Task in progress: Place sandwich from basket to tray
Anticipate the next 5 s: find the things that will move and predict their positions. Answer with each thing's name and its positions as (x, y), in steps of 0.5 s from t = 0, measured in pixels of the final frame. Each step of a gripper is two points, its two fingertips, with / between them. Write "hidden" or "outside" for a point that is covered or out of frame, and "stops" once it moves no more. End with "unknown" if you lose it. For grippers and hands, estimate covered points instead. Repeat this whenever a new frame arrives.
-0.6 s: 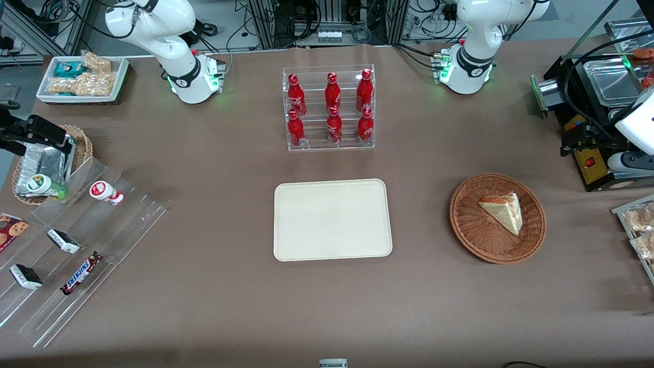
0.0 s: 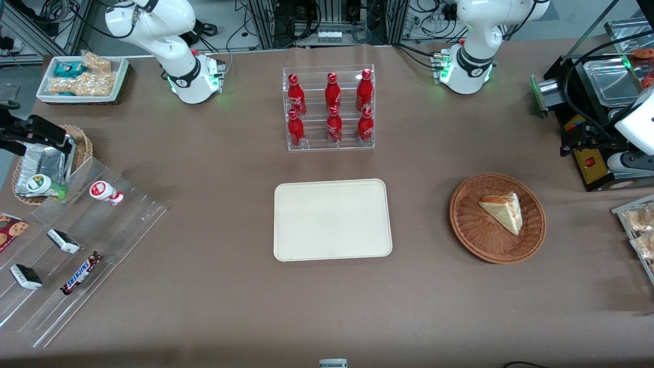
triangular sandwich: (504, 212) (504, 212) (504, 212) (504, 212) (504, 212) (504, 212) (496, 221) (422, 227) (351, 220) (326, 212) (332, 217)
gripper: (563, 153)/(608, 158) (548, 155)/(589, 160) (522, 177)/(557, 180) (512, 196)/(540, 187) (509, 213)/(526, 192) (506, 214)/(513, 197) (506, 217)/(508, 212) (425, 223)/(428, 220) (350, 211)/(354, 210) (328, 202)/(332, 202) (332, 208)/(337, 207)

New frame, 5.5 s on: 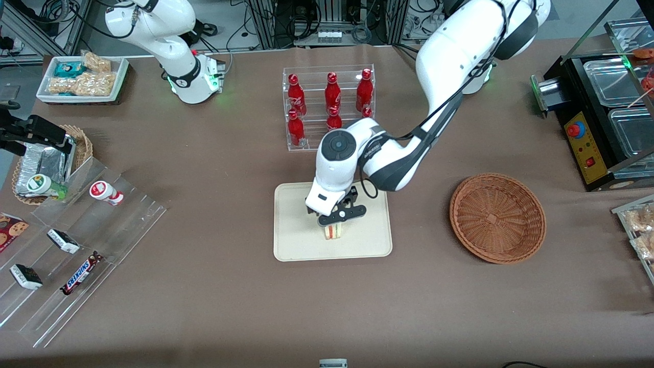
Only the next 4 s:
gripper: (319, 214)/(342, 208) (358, 220)/(388, 209) (430, 205)/(466, 197) (443, 195)/(480, 188) (454, 199)/(491, 190) (500, 192)/(541, 185) (550, 170)/(593, 169) (548, 152)/(589, 151) (555, 160)/(596, 159)

